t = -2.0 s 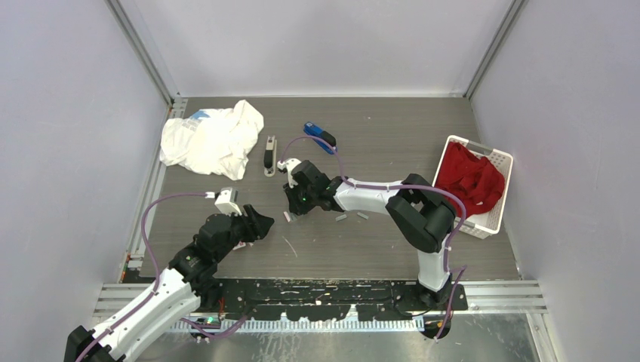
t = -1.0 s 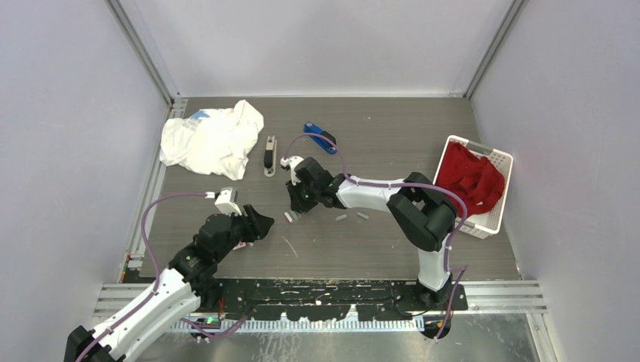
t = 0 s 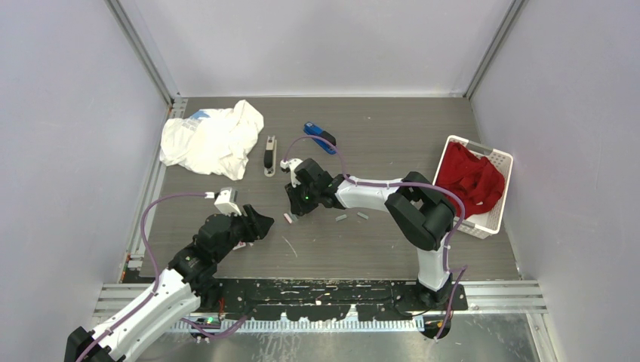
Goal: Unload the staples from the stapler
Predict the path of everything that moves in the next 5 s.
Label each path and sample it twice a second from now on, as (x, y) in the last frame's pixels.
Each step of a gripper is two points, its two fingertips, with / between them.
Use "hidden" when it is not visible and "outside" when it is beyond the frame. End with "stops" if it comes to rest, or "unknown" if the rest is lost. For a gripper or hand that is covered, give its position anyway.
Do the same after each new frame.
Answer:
robot's left gripper: (260, 220)/(272, 218) (260, 220)/(272, 218) (262, 219)/(274, 218) (271, 220)/(287, 219) (280, 217)/(294, 219) (289, 221)/(300, 224) (302, 223)/(313, 230) (312, 213)/(325, 219) (318, 202)/(331, 207) (313, 198)/(325, 203) (314, 198)/(326, 203)
robot's right gripper: (293, 211)/(297, 208) (292, 212)/(297, 208) (291, 202)/(296, 196) (327, 174)/(330, 164) (344, 191)/(343, 173) (347, 195)/(345, 174) (349, 199)/(347, 177) (353, 196)/(354, 174) stops

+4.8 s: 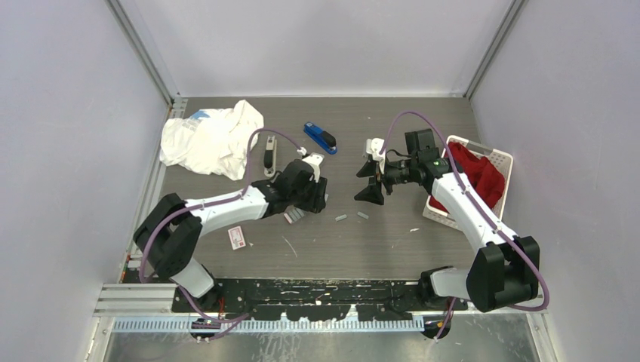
small silver staple strip: (325, 199) hidden hidden hidden hidden (323, 196) (321, 195) (317, 194) stops
robot's left gripper: (313, 200)/(325, 204) (319, 196)/(330, 200) (319, 199)/(329, 202) (321, 199)/(328, 201) (322, 199)/(326, 200) (317, 202)/(320, 203) (313, 202)/(315, 203) (313, 199)/(314, 199) stops
robot's right gripper: (355, 196)/(357, 175) (355, 196)/(357, 175) (355, 195)/(357, 174) (355, 195)/(357, 174) (355, 195)/(356, 174) (353, 194)/(355, 174) (348, 192)/(350, 174) (340, 190)/(342, 175) (333, 190)/(335, 178) stops

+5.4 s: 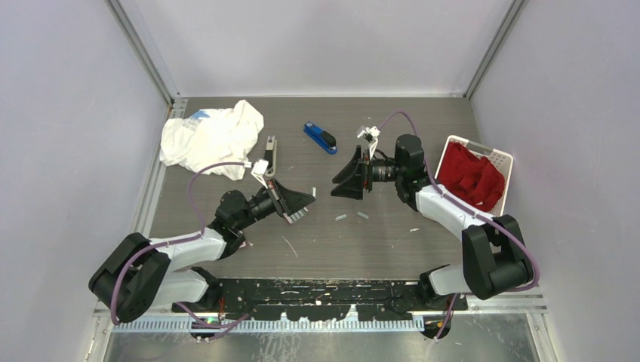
small silver staple strip: (314, 192) (315, 190) (317, 193) (319, 196) (320, 197) (320, 198) (321, 201) (321, 202) stops
robot's left gripper: (312, 196)/(313, 196) (313, 195)/(314, 195) (316, 196)/(317, 196) (319, 198)/(320, 198) (319, 197)/(320, 197) (319, 197)/(320, 198) (309, 198)/(312, 204) (279, 201)/(292, 211) (268, 213)/(288, 218) stops
robot's right gripper: (331, 192)/(332, 180) (330, 189)/(331, 180) (319, 194)/(320, 188) (319, 190)/(320, 187) (318, 191)/(318, 189) (318, 191)/(318, 190) (319, 194)/(319, 192) (319, 195)/(320, 193) stops

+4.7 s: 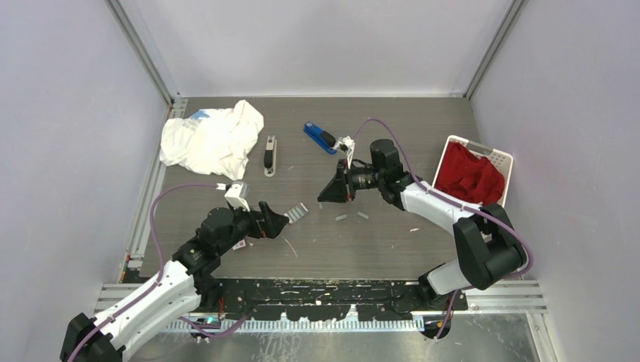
robot's left gripper: (265, 214)/(287, 216) (264, 214)/(286, 216) (262, 214)/(286, 216) (261, 215)/(285, 216) (261, 215)/(285, 216) (261, 215)/(284, 216) (260, 215)/(284, 216) (259, 217)/(284, 217) (257, 217)/(282, 217) stops
robot's right gripper: (318, 198)/(319, 196) (316, 199)/(317, 197) (315, 201)/(316, 199) (314, 204)/(315, 202) (313, 203)/(314, 201) (312, 203)/(313, 201) (312, 204)/(313, 202) (310, 203)/(311, 201) (307, 203)/(309, 200) (301, 208)/(303, 205) (299, 208)/(301, 205)

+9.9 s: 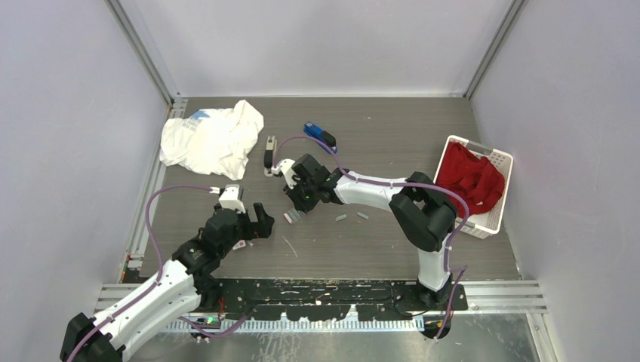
robot's left gripper: (246, 218)/(272, 217) (246, 218)/(272, 217) (246, 218)/(272, 217) (246, 218)/(272, 217) (246, 218)/(272, 218) (255, 214)/(279, 215) (265, 207)/(287, 208) (278, 205)/(292, 206) (284, 206)/(295, 207) stops
robot's right gripper: (297, 208)/(299, 205) (298, 208)/(300, 205) (298, 208)/(300, 204) (297, 207)/(300, 203) (296, 210)/(299, 205) (304, 193)/(305, 188) (310, 198)/(311, 192) (314, 201)/(314, 196) stops

